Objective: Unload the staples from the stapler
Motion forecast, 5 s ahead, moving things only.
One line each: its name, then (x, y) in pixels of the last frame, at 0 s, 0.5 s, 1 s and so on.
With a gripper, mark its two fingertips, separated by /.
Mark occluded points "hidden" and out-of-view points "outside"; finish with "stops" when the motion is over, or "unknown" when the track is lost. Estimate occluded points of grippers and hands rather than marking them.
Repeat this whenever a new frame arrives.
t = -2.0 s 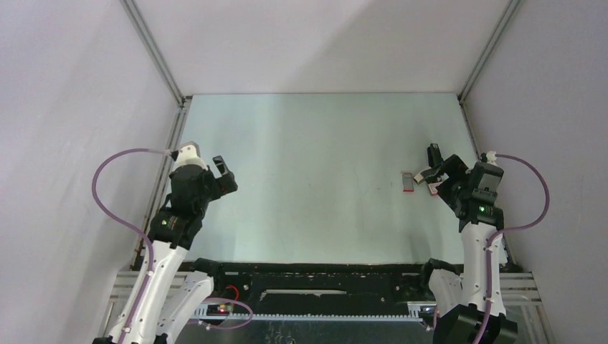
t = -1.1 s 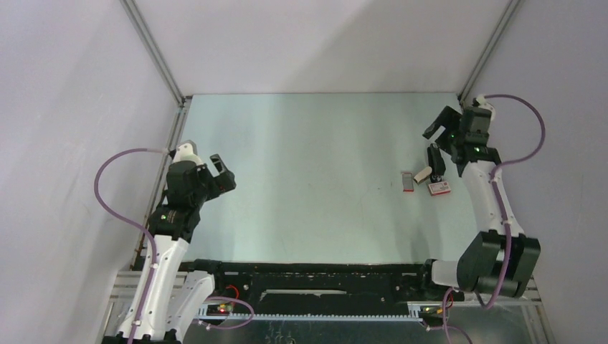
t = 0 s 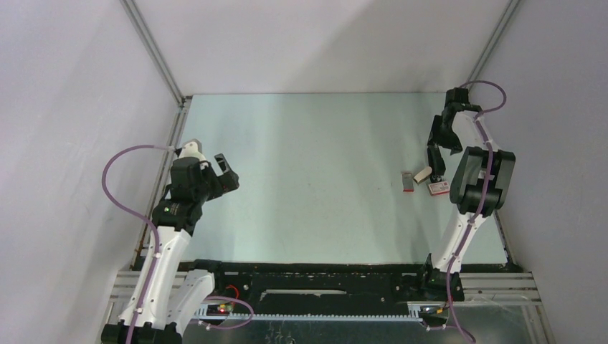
black stapler: (436, 163) (436, 163) (436, 163) (423, 143) (407, 121) (371, 140) (333, 184) (335, 200) stops
robot's left gripper: (210, 186)/(236, 176) (211, 186)/(236, 176) (212, 186)/(238, 177) (212, 186)/(237, 176) (211, 186)/(237, 176) (211, 185)/(237, 176) (222, 173)/(246, 166) (270, 189)/(291, 188) (262, 184)/(284, 182) (258, 186)/(281, 184) (255, 186)/(279, 184)
robot's right gripper: (436, 150)/(452, 153) (433, 154)/(447, 157) (434, 159)/(443, 161) (439, 155)/(445, 156) (428, 113)/(435, 113) (367, 112)/(374, 112) (333, 160)/(339, 160) (342, 171)/(342, 171) (331, 187)/(342, 181) (332, 200)/(343, 189) (340, 203)/(344, 198)

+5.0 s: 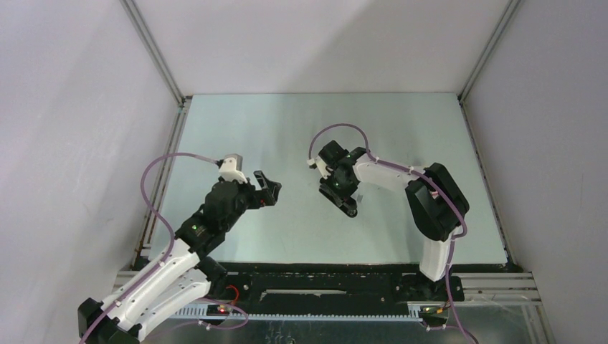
black stapler: (338, 200) (328, 184) (330, 188) (332, 193) (329, 196) (326, 198) (317, 199) (306, 200) (296, 201) stops
robot's left gripper: (255, 186)/(279, 184) (256, 187)/(279, 185) (276, 192)/(298, 195) (296, 196)/(314, 203) (299, 196)/(315, 203) (309, 201)/(312, 203) (310, 204)/(310, 204) (301, 209)/(301, 209) (290, 205)/(290, 205) (289, 205)/(289, 205) (284, 203)/(284, 203)
robot's right gripper: (340, 203)/(344, 198) (330, 187)/(336, 185) (333, 195)/(339, 196) (335, 199)/(340, 199) (333, 202)/(337, 202) (330, 206)/(334, 205) (330, 211)/(334, 208) (321, 218)/(332, 210) (303, 218)/(319, 207) (293, 215)/(309, 206) (299, 212)/(314, 204)

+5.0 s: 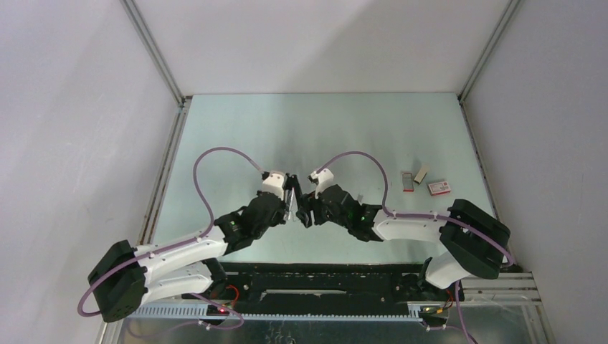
black stapler: (295, 200) (302, 198) (309, 196) (315, 197) (322, 199) (325, 198) (322, 192) (324, 189) (325, 191) (333, 191) (325, 170)
robot's left gripper: (284, 203)/(284, 203) (285, 206)/(285, 206) (292, 214)/(292, 214) (298, 219)/(298, 219) (309, 223)/(309, 223) (323, 225)/(323, 225) (321, 219)/(321, 219) (326, 216)/(326, 216) (325, 217)/(327, 217) (314, 212)/(322, 214) (273, 203)/(294, 201)
robot's right gripper: (299, 212)/(313, 204) (318, 207)/(336, 198) (335, 187)/(354, 182) (335, 177)/(353, 174) (326, 180)/(343, 177) (322, 185)/(337, 180) (329, 185)/(341, 186) (319, 192)/(326, 192) (319, 193)/(326, 193) (328, 195)/(336, 195) (324, 176)/(332, 176)

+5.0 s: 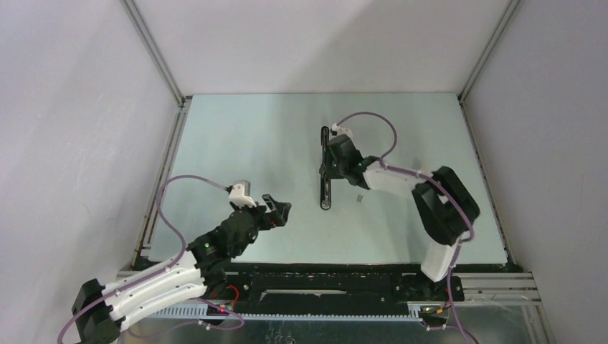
black stapler: (325, 168) (315, 150) (299, 149) stops
small beige stapler: (421, 174) hidden (421, 174) hidden (421, 174) (421, 174) (421, 174) (417, 172) (374, 151) (342, 186) (328, 204)
robot's left gripper: (267, 206)/(289, 203) (252, 209)/(275, 205) (250, 211)/(274, 207) (251, 210)/(275, 205) (257, 196)/(281, 192) (260, 194)/(286, 194) (263, 196)/(288, 195) (264, 196)/(288, 195) (265, 189)/(287, 187) (271, 189)/(289, 187) (295, 195)/(308, 194)
robot's right gripper: (323, 170)/(331, 170) (312, 150)/(319, 150) (296, 149)/(306, 150) (310, 148)/(327, 150) (397, 155)/(415, 164) (418, 166)/(432, 175) (419, 167)/(428, 173) (421, 167)/(426, 170) (366, 141)/(372, 140) (325, 211)/(327, 207) (327, 202)/(331, 197)

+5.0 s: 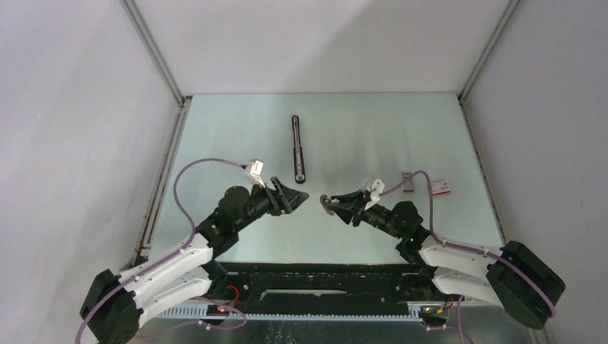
small beige stapler: (328, 204) (326, 202) (323, 207) (322, 208) (322, 208) (327, 209) (329, 205) (338, 199) (351, 194) (347, 207) (352, 209)
robot's left gripper: (294, 195)/(308, 194) (308, 203)/(319, 202) (307, 198)/(318, 197) (307, 197)/(318, 197) (311, 198)/(317, 198) (315, 198)/(315, 198) (316, 200)/(316, 200) (299, 195)/(304, 195) (292, 194)/(297, 195) stops
robot's right gripper: (327, 202)/(330, 197) (327, 200)/(330, 196) (324, 203)/(327, 199) (321, 204)/(324, 200) (321, 205)/(324, 200) (323, 199)/(326, 194) (329, 192)/(332, 188) (335, 186)/(339, 183) (354, 182)/(358, 184) (348, 190)/(351, 194) (360, 197)/(360, 202)

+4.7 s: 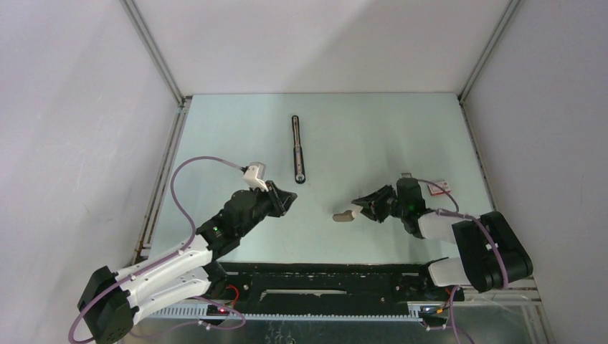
small beige stapler: (350, 214) (354, 204) (358, 195) (347, 200) (345, 223) (344, 237) (339, 237) (335, 236) stops
robot's left gripper: (293, 194)/(295, 194) (293, 195)/(295, 195) (292, 194)/(296, 195) (292, 195)/(307, 200) (312, 200)/(322, 220) (328, 223)/(332, 248) (331, 222)/(336, 245) (333, 224)/(338, 247) (334, 227)/(338, 247) stops
robot's right gripper: (354, 201)/(355, 205) (366, 191)/(366, 196) (367, 184)/(368, 188) (343, 186)/(346, 184) (340, 218)/(339, 212) (340, 241)/(337, 234) (332, 240)/(330, 233) (329, 235)/(328, 228) stops

